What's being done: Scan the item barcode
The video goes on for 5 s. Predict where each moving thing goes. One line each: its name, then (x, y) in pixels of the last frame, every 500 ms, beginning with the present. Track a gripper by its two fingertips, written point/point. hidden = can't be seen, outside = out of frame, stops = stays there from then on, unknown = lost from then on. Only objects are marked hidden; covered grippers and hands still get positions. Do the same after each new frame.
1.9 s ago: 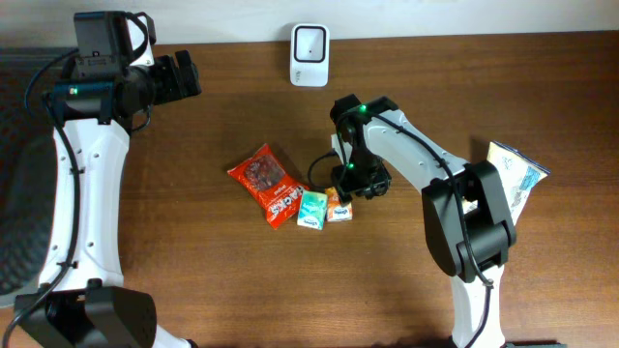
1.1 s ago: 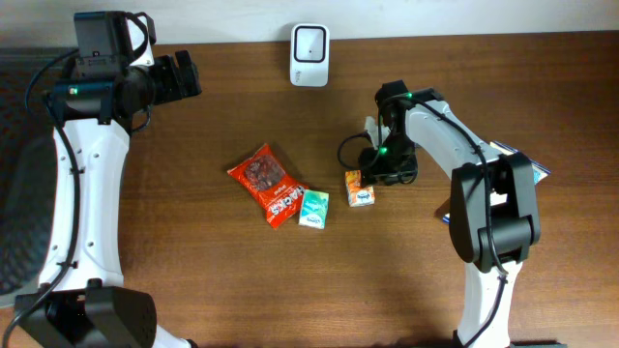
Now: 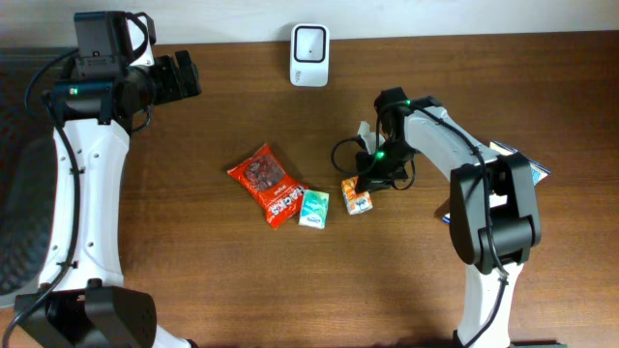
orange tissue pack: (357, 195) (343, 148) (336, 117) (318, 98) hidden hidden hidden hidden hidden hidden (455, 173)
robot's right gripper: (359, 190)/(360, 190) (343, 143)/(343, 143) (359, 75)/(359, 76) (326, 89)/(326, 89) (340, 19)/(341, 18) (314, 27)/(314, 27) (312, 35)/(312, 34) (312, 35)/(312, 34) (361, 57)/(364, 56) (451, 127)/(452, 127) (454, 180)/(473, 187)

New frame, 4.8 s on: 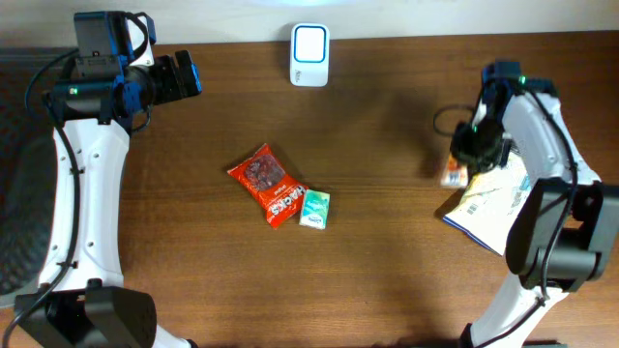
orange tissue pack: (457, 169) (454, 177) (453, 182) (453, 182) hidden (453, 182) (453, 182) (453, 182) hidden (453, 182) (453, 182)
teal tissue pack: (313, 209) (313, 209) (313, 209) (309, 205) (313, 193) (330, 153) (332, 133) (332, 109) (358, 148) (375, 191) (375, 198)
robot's right gripper: (457, 168)/(465, 171) (430, 131)/(452, 139) (310, 209)/(333, 211) (309, 209)/(322, 211) (322, 199)/(323, 199) (341, 158)/(341, 158) (344, 139)/(344, 139) (349, 92)/(349, 92) (358, 170)/(358, 170) (368, 201)/(373, 198) (328, 189)/(344, 180)

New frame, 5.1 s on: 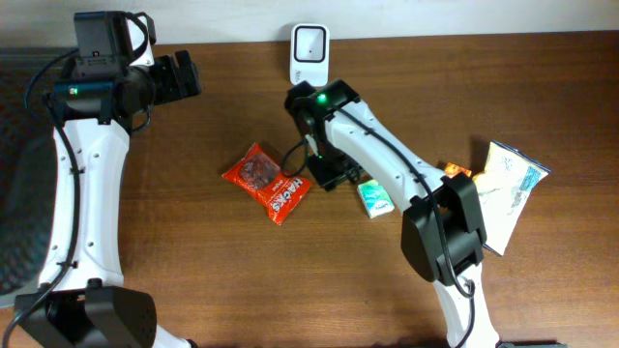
teal tissue pack: (375, 198) (375, 198) (375, 198) (363, 195) (337, 198) (329, 215) (339, 215) (338, 215) (330, 196) (322, 139) (328, 68)
robot's right gripper: (333, 188)/(350, 179) (357, 203)/(372, 193) (361, 198)/(370, 192) (372, 200)/(372, 200) (312, 181)/(312, 181) (341, 209)/(350, 211) (357, 189)/(381, 190) (342, 216)/(353, 215) (340, 216)/(340, 216) (331, 140)/(331, 140) (339, 69)/(339, 69)

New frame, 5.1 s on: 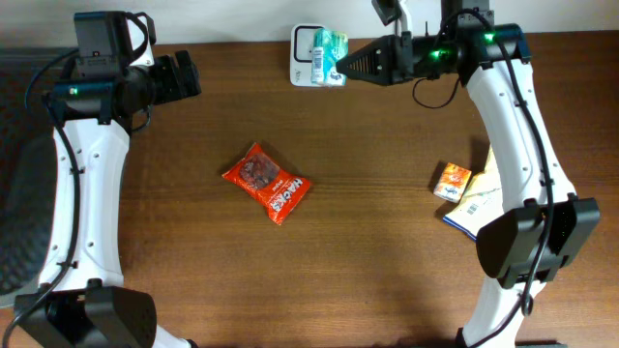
teal tissue pack: (329, 58) hidden hidden hidden hidden (361, 60) (448, 165) (471, 161) stops
robot's right gripper: (339, 70)/(339, 70) (345, 62)/(345, 62) (336, 23)/(336, 22) (321, 35)/(321, 35) (321, 36)/(321, 36) (404, 77)/(404, 76) (453, 163)/(453, 163) (470, 145)/(495, 155) (321, 129)/(348, 126) (257, 189)/(276, 166) (254, 194)/(266, 172)

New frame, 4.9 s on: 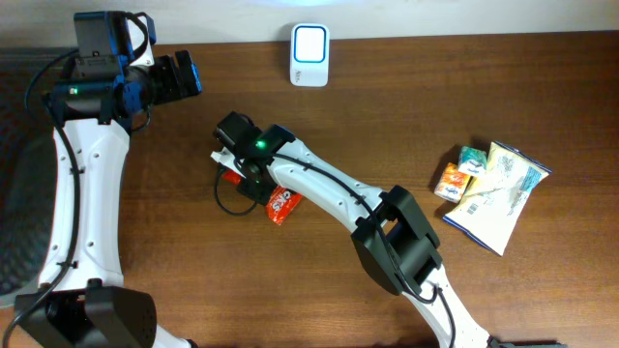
red Hacks candy bag: (268, 183) (268, 183) (271, 184) (280, 196) (280, 196) (284, 194) (287, 195) (306, 194) (316, 194) (318, 194) (323, 189)
robot's right gripper: (255, 194)/(267, 171) (253, 202)/(260, 183) (273, 193)/(273, 193) (262, 173)/(263, 172) (252, 194)/(269, 169) (254, 206)/(263, 179) (272, 192)/(276, 183) (287, 184)/(287, 184) (309, 178)/(322, 173) (331, 178)/(345, 177) (325, 185)/(326, 185)

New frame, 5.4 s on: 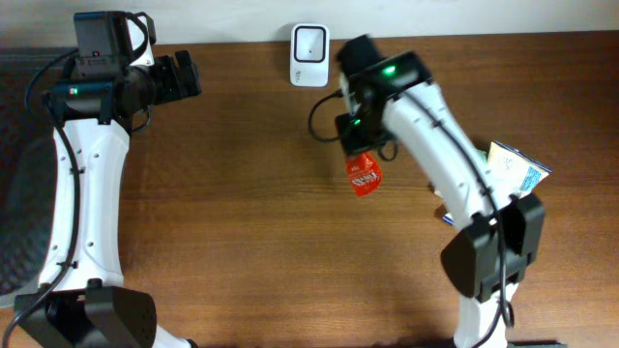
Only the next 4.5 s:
red Hacks candy bag: (361, 166) hidden hidden (333, 201) (329, 193) (325, 183) (321, 175) (318, 174) (319, 171) (332, 165)
robot's right gripper: (359, 147)/(359, 147) (351, 172)/(351, 172) (305, 207)/(319, 196) (329, 165)/(354, 158) (340, 192)/(356, 190) (337, 196)/(338, 196) (330, 153)/(330, 153) (336, 173)/(336, 173) (333, 170)/(333, 169) (342, 141)/(342, 141)

